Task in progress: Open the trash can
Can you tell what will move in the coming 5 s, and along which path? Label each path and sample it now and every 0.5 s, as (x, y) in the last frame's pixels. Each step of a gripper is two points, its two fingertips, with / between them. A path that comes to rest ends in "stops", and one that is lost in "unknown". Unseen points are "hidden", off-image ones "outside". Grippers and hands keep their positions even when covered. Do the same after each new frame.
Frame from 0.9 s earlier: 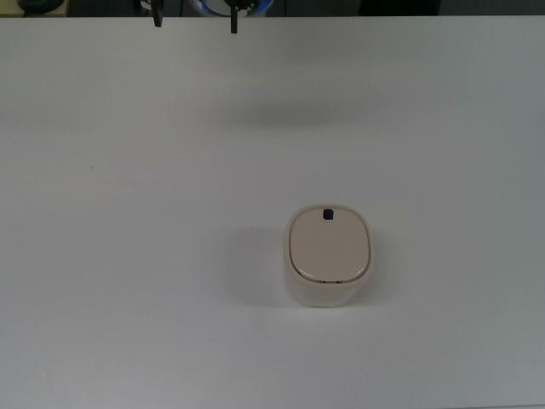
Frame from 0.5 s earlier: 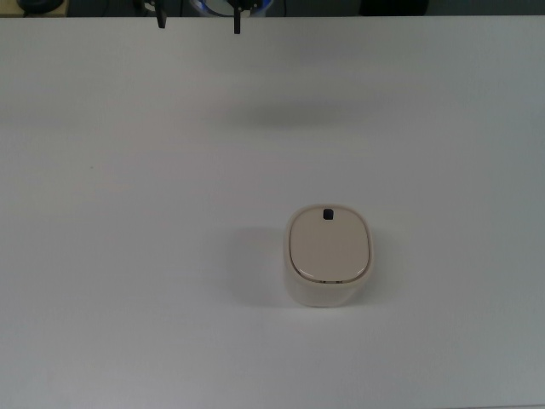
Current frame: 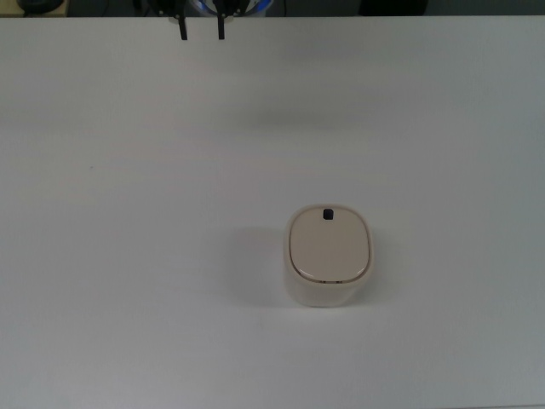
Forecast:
beige trash can lid: (330, 245) (330, 245) (330, 245) (330, 245) (330, 245) (330, 245) (330, 245) (330, 247) (336, 260) stops
gripper: (186, 35)/(221, 35) (204, 36)/(204, 36) (222, 56)/(223, 56) (254, 128)/(255, 128) (287, 168)/(288, 168) (314, 205)/(315, 205) (326, 224)/(327, 224) (330, 226)/(332, 226) (317, 181)/(319, 181) (270, 110)/(272, 110) (228, 58)/(230, 58)

